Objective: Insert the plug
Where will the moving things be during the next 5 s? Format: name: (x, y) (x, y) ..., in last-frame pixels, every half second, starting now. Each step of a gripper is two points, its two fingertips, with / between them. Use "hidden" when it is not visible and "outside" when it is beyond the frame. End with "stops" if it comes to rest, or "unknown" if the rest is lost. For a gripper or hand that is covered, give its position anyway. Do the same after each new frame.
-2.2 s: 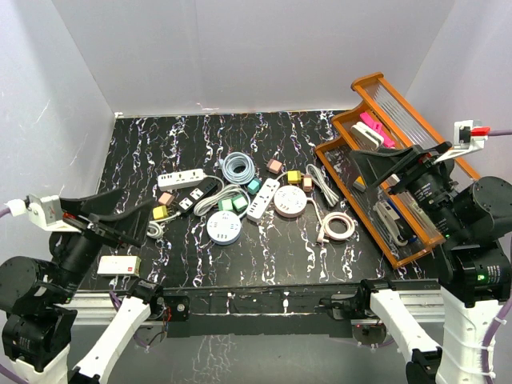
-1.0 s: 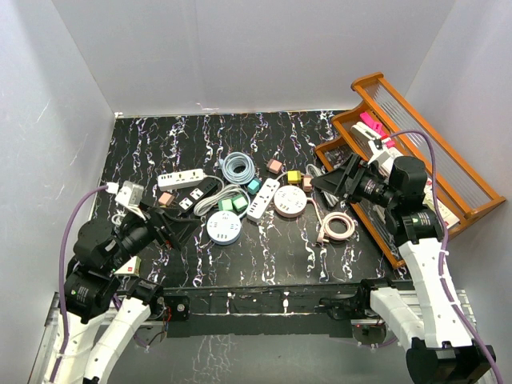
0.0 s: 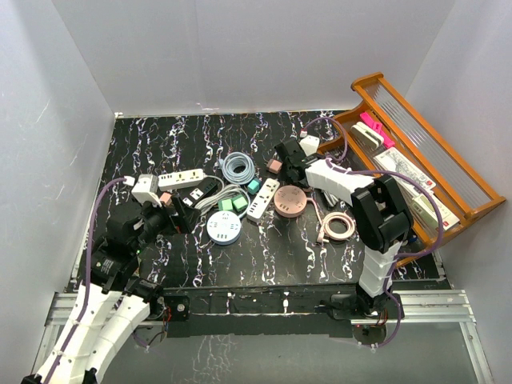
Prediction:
pink round power strip: (290, 201) (290, 211) (290, 224) (290, 229) stops
pink plug adapter: hidden hidden hidden hidden (307, 185) (301, 182) (285, 174) (272, 168) (264, 179) (256, 190) (252, 194)
robot's left gripper: (174, 209)/(200, 210) (191, 192)/(214, 193) (202, 185)/(223, 184) (203, 183)/(224, 183) (202, 182)/(224, 183) (202, 184)/(224, 185) (205, 185)/(226, 186) (236, 181)/(247, 182) (244, 182)/(248, 183) (247, 194)/(249, 194) (249, 194)/(250, 195)
robot's right gripper: (287, 178)/(300, 182) (285, 184)/(297, 186) (284, 207)/(296, 208) (296, 176)/(312, 180) (302, 179)/(314, 180) (305, 184)/(312, 184) (291, 175)/(298, 175) (264, 169)/(267, 168) (251, 192)/(253, 190) (250, 198)/(251, 195) (250, 202)/(251, 199)

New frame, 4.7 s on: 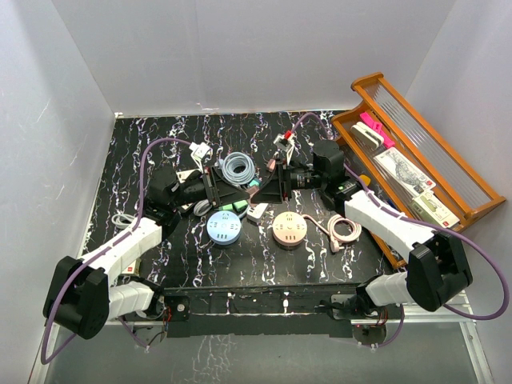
pink plug adapter: (254, 194) (251, 195) (247, 165) (240, 153) (238, 155) (236, 159) (263, 175) (299, 209) (305, 221) (301, 223) (300, 223)
robot's left gripper: (248, 194)/(249, 195) (249, 194)/(250, 194) (240, 165)/(241, 164) (233, 153)/(233, 150) (233, 155)/(232, 152) (231, 159)/(231, 156) (206, 174)/(222, 167) (182, 172)/(208, 171) (183, 174)/(211, 175) stops
robot's right gripper: (250, 199)/(251, 196) (249, 202)/(251, 198) (248, 171)/(254, 169) (242, 154)/(242, 157) (239, 155)/(238, 157) (237, 158)/(236, 160) (255, 172)/(260, 174) (297, 205)/(305, 205) (299, 221)/(307, 220) stops

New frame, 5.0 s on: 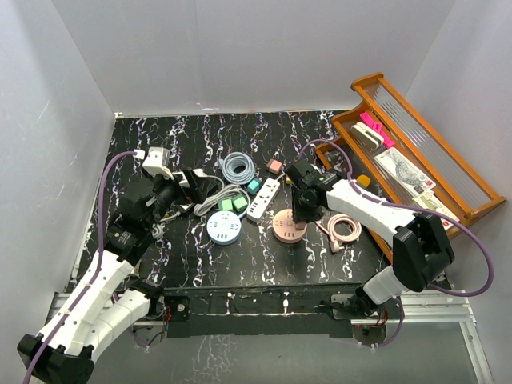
robot's left gripper: (182, 175)/(210, 177) (182, 175)/(210, 177) (182, 175)/(210, 178) (182, 175)/(210, 178) (182, 175)/(210, 178) (182, 176)/(210, 179) (183, 177)/(210, 179) (183, 177)/(211, 179) (185, 178)/(212, 180) (194, 183)/(220, 186) (210, 201)/(227, 199)
robot's right gripper: (297, 221)/(305, 221) (297, 216)/(304, 216) (299, 219)/(307, 219) (297, 219)/(305, 219) (297, 222)/(305, 222) (297, 222)/(305, 222) (296, 222)/(304, 222) (290, 214)/(298, 214) (298, 222)/(306, 222) (294, 218)/(313, 218) (287, 207)/(305, 208)

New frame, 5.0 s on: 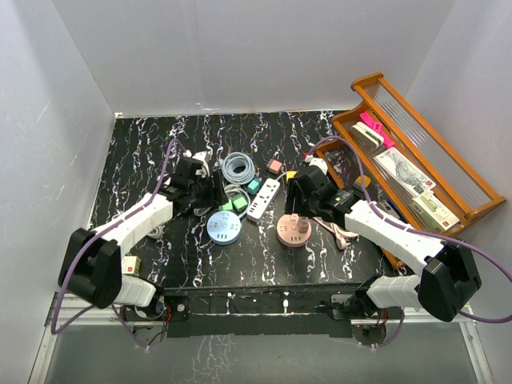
green plug adapter: (226, 206) (226, 206) (225, 206) (223, 210) (219, 218) (218, 220) (218, 220) (216, 218) (236, 192) (238, 209) (237, 209)
blue round power strip: (224, 228) (224, 228) (224, 228) (226, 231) (233, 238) stops
robot's left gripper: (212, 202)/(227, 200) (217, 205)/(230, 202) (226, 196)/(236, 198) (224, 205)/(235, 209) (216, 214)/(230, 219) (212, 216)/(225, 221) (211, 217)/(223, 222) (211, 213)/(221, 217) (233, 196)/(241, 204) (238, 209)/(243, 220) (237, 209)/(241, 221)
robot's right gripper: (286, 207)/(303, 208) (283, 210)/(299, 210) (283, 212)/(299, 212) (284, 213)/(300, 214) (283, 214)/(300, 214) (282, 214)/(298, 214) (280, 215)/(297, 215) (275, 211)/(291, 213) (261, 199)/(276, 199) (243, 200)/(257, 199) (234, 211)/(242, 210)

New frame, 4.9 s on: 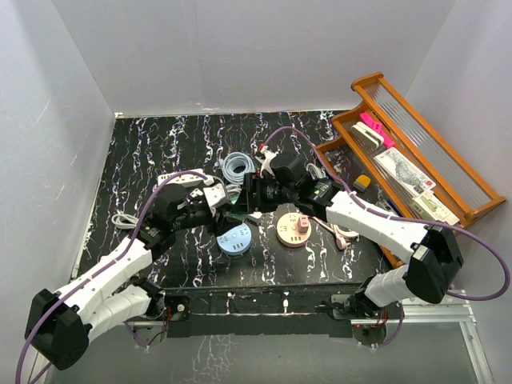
green plug adapter: (238, 209) (237, 209) (239, 206) hidden hidden (283, 230) stops
robot's left gripper: (238, 209)/(242, 221) (236, 209)/(241, 221) (231, 196)/(244, 222) (202, 172)/(229, 181) (181, 176)/(211, 177) (181, 180)/(211, 181) stops
robot's right gripper: (232, 209)/(245, 208) (234, 213)/(242, 213) (239, 208)/(245, 208) (271, 209)/(278, 210) (279, 219)/(286, 218) (280, 223)/(288, 223) (281, 222)/(289, 222) (284, 221)/(292, 221) (283, 224)/(290, 223) stops

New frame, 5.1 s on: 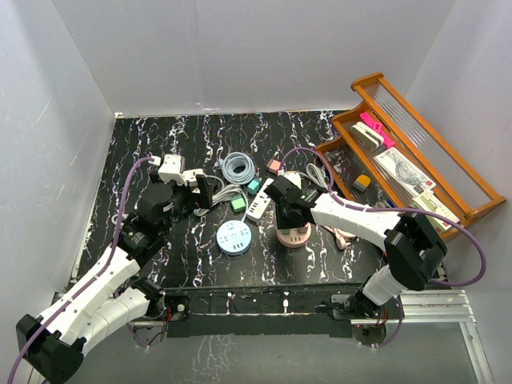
teal plug adapter: (254, 186) (254, 186) (254, 186) (254, 186) (254, 186) (253, 186) (254, 183) (255, 176) (257, 166) (261, 141) (260, 138)
robot's left gripper: (182, 181)/(212, 184) (182, 181)/(212, 184) (184, 180)/(214, 184) (205, 190)/(232, 194) (228, 200)/(244, 198) (248, 183)/(260, 186) (250, 183)/(260, 186) (253, 186)/(260, 187) (253, 152)/(259, 151) (258, 138)/(259, 137) (258, 136)/(258, 134)
robot's right gripper: (283, 227)/(290, 226) (282, 226)/(290, 225) (281, 227)/(292, 226) (279, 208)/(295, 208) (282, 211)/(296, 212) (287, 211)/(300, 212) (287, 211)/(301, 213) (283, 207)/(296, 209) (274, 184)/(284, 187) (267, 158)/(270, 159) (257, 152)/(257, 151)

